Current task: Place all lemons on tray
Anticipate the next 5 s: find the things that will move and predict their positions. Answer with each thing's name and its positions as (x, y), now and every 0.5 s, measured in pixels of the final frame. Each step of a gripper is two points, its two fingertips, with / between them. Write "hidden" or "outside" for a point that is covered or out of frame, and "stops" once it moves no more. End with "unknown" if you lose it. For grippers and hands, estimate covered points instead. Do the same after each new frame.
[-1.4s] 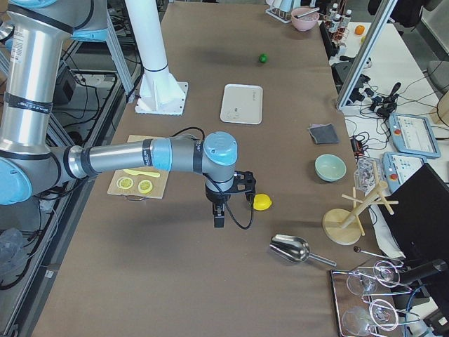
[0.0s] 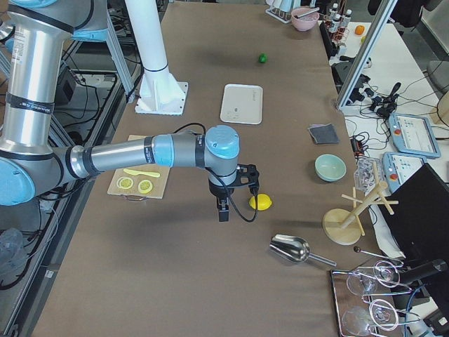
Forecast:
green lime: (262, 58) (262, 58) (262, 58) (262, 58) (262, 58) (262, 58) (261, 60) (257, 66) (253, 71) (249, 77) (247, 83)
robot's left gripper: outside outside (271, 10)/(264, 14) (274, 40)/(265, 45) (272, 52)/(262, 57) (269, 56)/(258, 61) (267, 59)/(257, 63) (266, 61)/(258, 63) (259, 67)/(254, 70) (248, 83)/(245, 85) (249, 81)/(246, 83)
robot's right gripper: (231, 182)/(236, 205) (233, 182)/(237, 205) (239, 177)/(241, 200) (241, 174)/(245, 196) stops

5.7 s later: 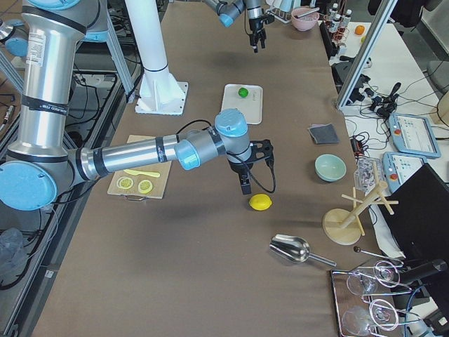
yellow lemon: (260, 202) (260, 202) (260, 202) (262, 196) (264, 188) (266, 180) (259, 152) (250, 121) (246, 109) stops
robot's left gripper: (262, 52)/(256, 56) (267, 34)/(260, 38) stops
robot's right gripper: (245, 172)/(249, 193) (261, 182)/(268, 200) (261, 189)/(267, 206) (256, 192)/(262, 209) (257, 197)/(261, 208) (262, 180)/(266, 191) (259, 148)/(259, 159) (251, 116)/(249, 124) (245, 103)/(242, 111) (249, 96)/(246, 107) (261, 103)/(262, 116)

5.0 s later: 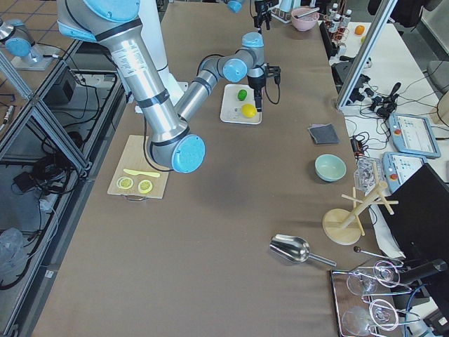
robot's left gripper: (268, 33)/(260, 37) (274, 12)/(266, 17) outside outside/(245, 1) outside outside stops
robot's right gripper: (261, 103)/(262, 116) (264, 144)/(271, 160) (236, 195)/(244, 216) (214, 220)/(217, 245) (213, 219)/(215, 244) stops

